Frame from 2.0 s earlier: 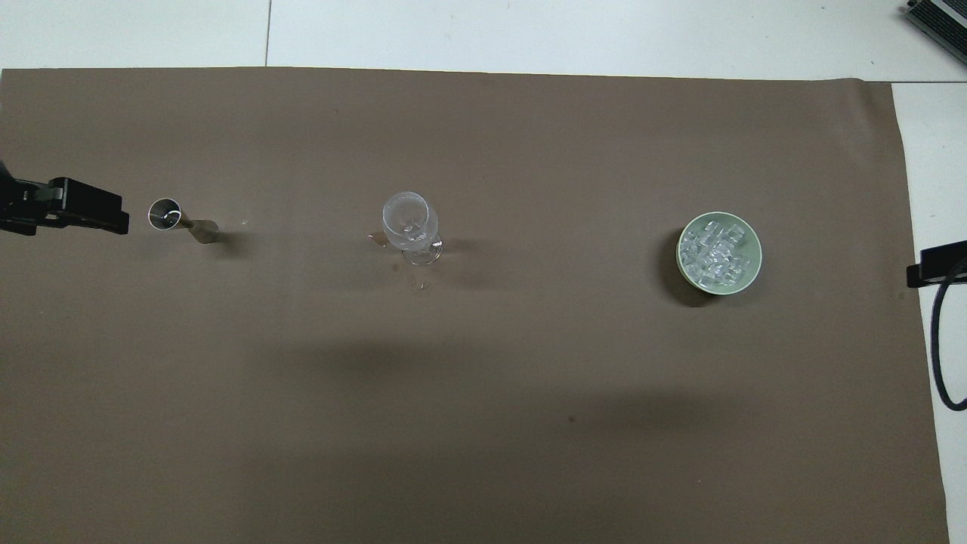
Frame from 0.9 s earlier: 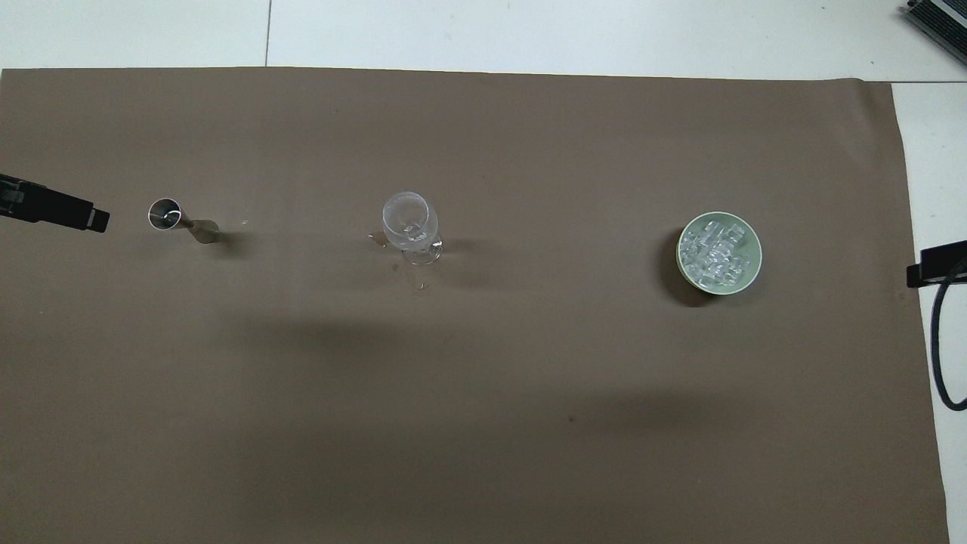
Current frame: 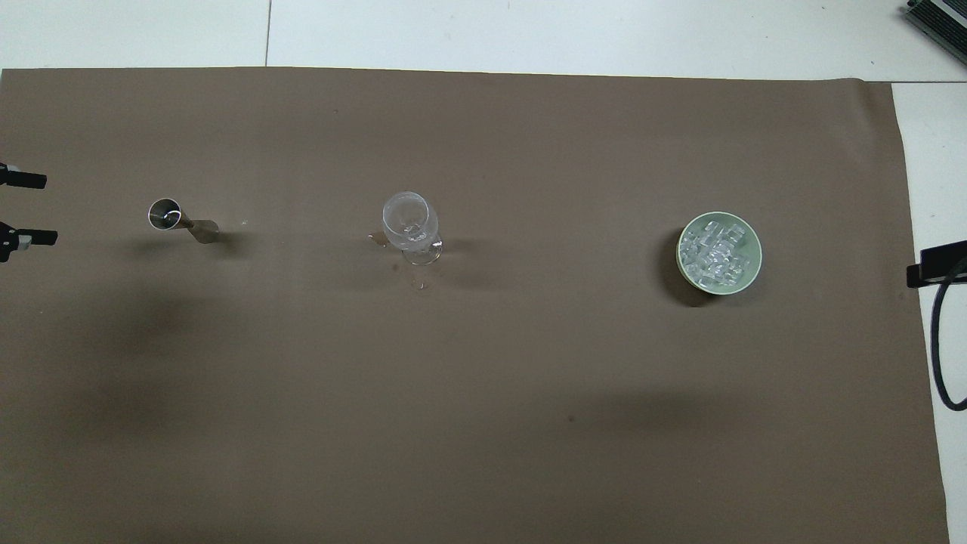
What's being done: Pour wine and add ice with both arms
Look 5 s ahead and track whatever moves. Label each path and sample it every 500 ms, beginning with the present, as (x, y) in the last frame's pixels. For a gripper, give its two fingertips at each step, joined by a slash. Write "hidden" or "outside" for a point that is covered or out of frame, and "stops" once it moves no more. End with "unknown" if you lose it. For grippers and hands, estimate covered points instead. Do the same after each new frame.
metal jigger: (181, 221) (181, 221) (181, 221) (181, 221) (181, 221) (181, 221) (181, 221) (181, 221) (181, 221) (181, 212) (184, 189)
robot's left gripper: (49, 236)/(38, 185) (102, 248)/(97, 197) (141, 253)/(138, 203) (162, 251)/(159, 202) (179, 248)/(176, 199) (185, 243)/(183, 204) (189, 240)/(187, 208) (191, 237)/(190, 209) (192, 233)/(191, 213) (193, 228)/(192, 216) (198, 200)/(197, 186)

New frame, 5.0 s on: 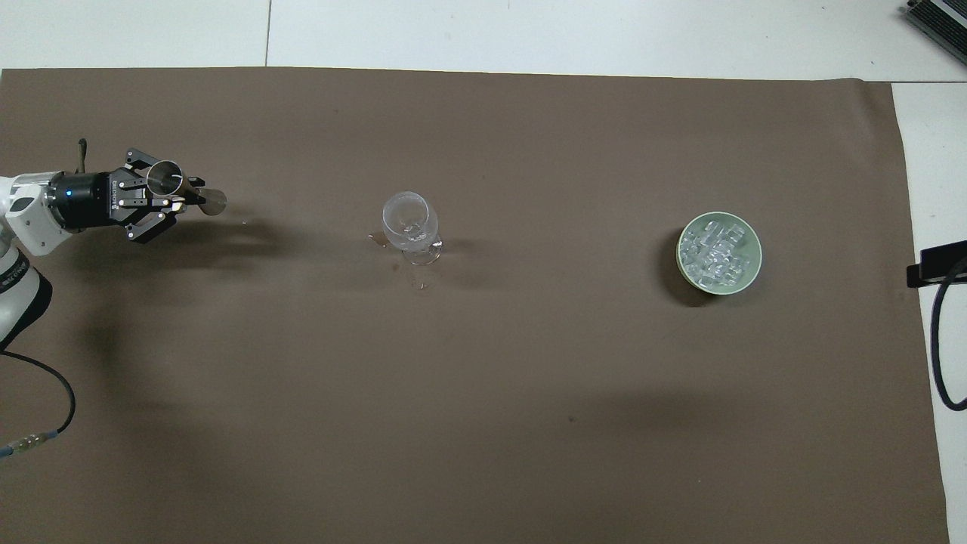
metal jigger: (184, 187) (264, 184) (317, 183) (319, 186) (333, 186) (347, 189) (365, 195) (365, 198) (366, 201) (359, 201) (359, 202)
robot's left gripper: (199, 198)/(198, 184) (277, 196)/(278, 181) (330, 196)/(332, 181) (329, 202)/(332, 187) (339, 204)/(342, 189) (349, 205)/(352, 190) (366, 214)/(369, 199) (365, 215)/(368, 200) (362, 218)/(365, 204) (350, 218)/(352, 204) (350, 221)/(351, 206)

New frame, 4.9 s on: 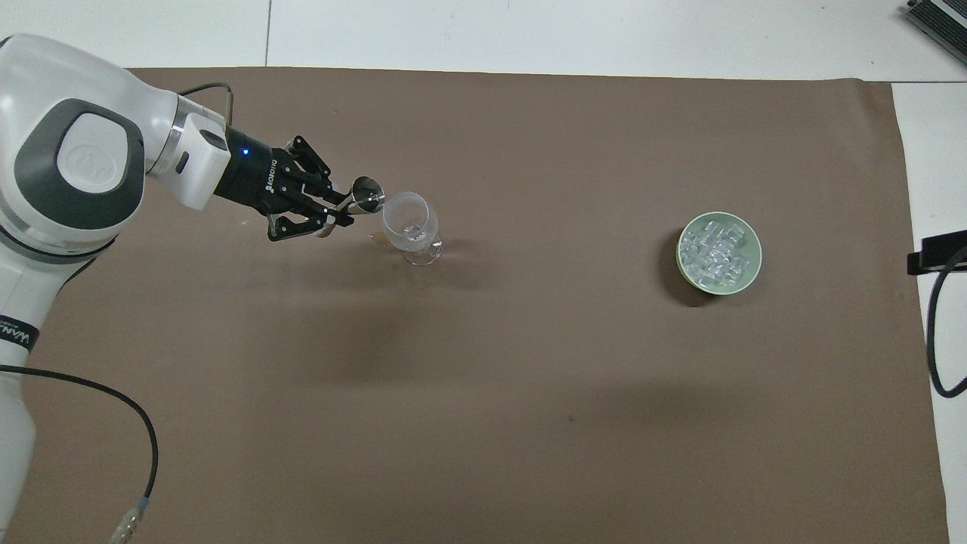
metal jigger: (357, 202) (365, 202) (368, 205) (372, 207) (369, 204) (367, 199) (375, 201) (374, 199) hidden (378, 193) (291, 164)
robot's left gripper: (349, 220)/(350, 205) (356, 221)/(357, 206) (356, 223)/(357, 209) (356, 223)/(357, 209) (351, 221)/(350, 206) (347, 214)/(345, 199) (353, 216)/(352, 201) (350, 214)/(349, 198) (345, 206)/(345, 191) (348, 205)/(348, 189) (281, 183)/(281, 167)

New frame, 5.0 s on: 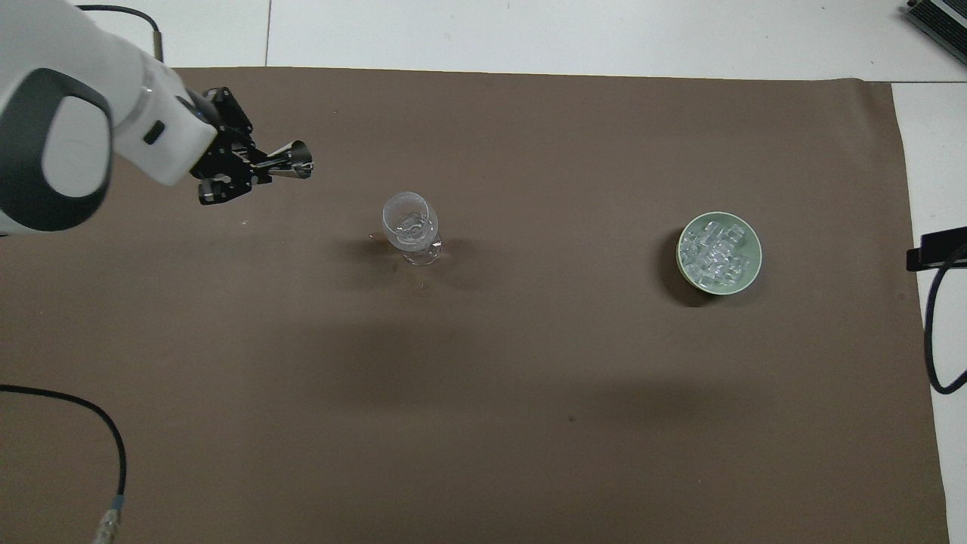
metal jigger: (284, 162) (161, 176) (125, 198) (119, 216) (132, 227) (136, 231) stops
robot's left gripper: (271, 180)/(271, 164) (159, 190)/(161, 175) (134, 211)/(133, 197) (127, 228)/(126, 215) (151, 240)/(151, 227) (150, 241)/(149, 229) (147, 242)/(147, 229) (150, 245)/(150, 233) (150, 247)/(150, 232) (144, 254)/(143, 227) (112, 271)/(111, 228)
robot's right gripper: outside/(915, 260) (941, 254)/(861, 251) (835, 221)/(768, 230) (791, 231)/(732, 245) (765, 245)/(711, 260) (748, 242)/(699, 263) (741, 243)/(697, 264) (731, 248)/(703, 260) (728, 249)/(705, 260) (724, 251)/(709, 258) (728, 247)/(716, 253)

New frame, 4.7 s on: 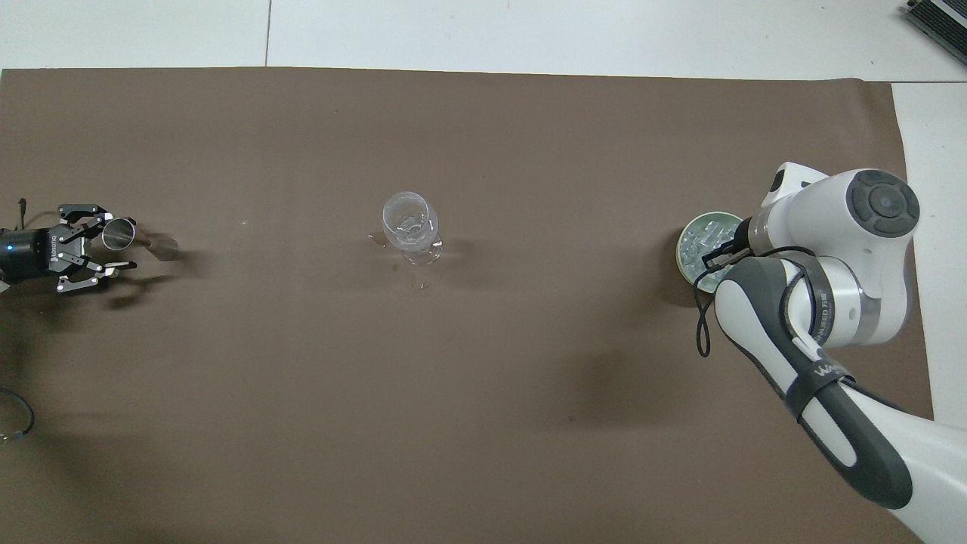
robot's left gripper: (131, 261)/(130, 226) (80, 278)/(82, 235) (53, 267)/(62, 225) (93, 248)/(88, 217) (127, 221)/(75, 198) (82, 210)/outside (74, 216)/outside (76, 212)/outside stops
robot's right gripper: (723, 251)/(711, 257) (735, 239)/(722, 245) (758, 223)/(743, 228) (742, 210)/(725, 213) (655, 214)/(638, 213) (564, 221)/(546, 218) (492, 200)/(474, 194) (436, 184)/(418, 178) (423, 199)/(406, 194) (422, 216)/(405, 211) (414, 218)/(397, 214)

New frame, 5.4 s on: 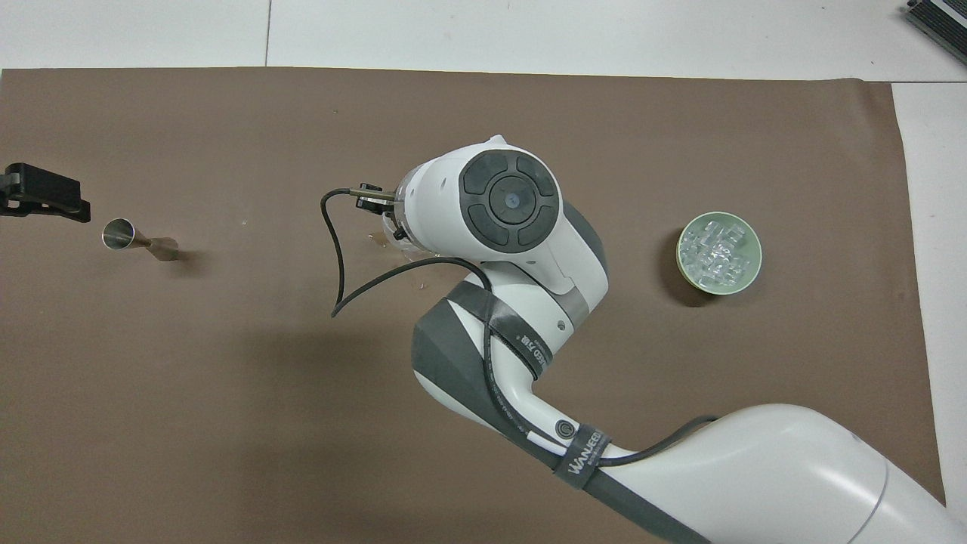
robot's left gripper: (80, 212)/outside (71, 207)/outside (93, 206)/(5, 217) (97, 214)/(10, 232) (104, 218)/(17, 234) (104, 219)/(17, 231) (106, 219)/(19, 231) (107, 219)/(20, 231) (107, 212)/(21, 224) stops
robot's right gripper: (409, 213)/(392, 208) (411, 210)/(394, 206) (411, 206)/(394, 202) (410, 203)/(393, 199) (416, 204)/(387, 198) (429, 207)/(375, 194) (472, 171)/(407, 154) (582, 125)/(516, 110) (659, 120)/(591, 96) (760, 137)/(685, 108) (861, 162)/(778, 137)

